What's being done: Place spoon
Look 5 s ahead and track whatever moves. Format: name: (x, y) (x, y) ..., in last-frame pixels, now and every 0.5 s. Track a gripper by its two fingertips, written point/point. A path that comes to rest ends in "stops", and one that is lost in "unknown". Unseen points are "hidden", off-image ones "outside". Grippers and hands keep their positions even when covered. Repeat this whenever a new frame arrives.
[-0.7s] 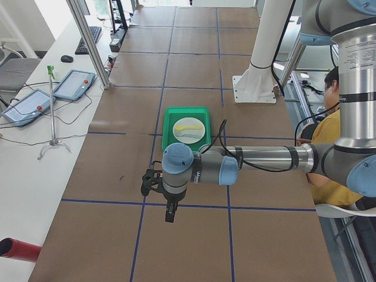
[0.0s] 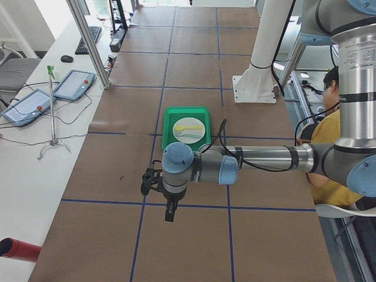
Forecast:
yellow plastic spoon: (187, 127) (187, 127) (187, 127) (187, 127) (187, 127) (187, 127) (187, 126) (186, 121) (185, 115) stops
robot gripper: (169, 221)/(170, 218) (167, 173)/(168, 169) (171, 143)/(172, 139) (181, 130)/(182, 127) (184, 131)/(184, 127) (187, 131)/(187, 127) (189, 130)/(189, 126) (188, 123)/(188, 120) (187, 117)/(187, 114) (186, 113)/(186, 110) (185, 114)/(185, 112)

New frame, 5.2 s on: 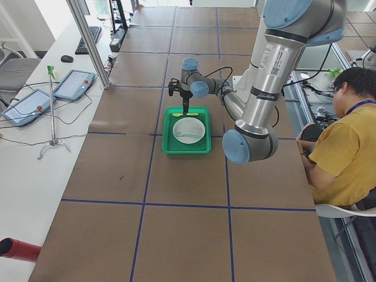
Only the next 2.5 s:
robot gripper: (185, 115)/(185, 112) (163, 133)/(162, 129) (159, 179)/(157, 175) (166, 205)/(165, 201) (172, 210)/(171, 206) (175, 213)/(175, 209)

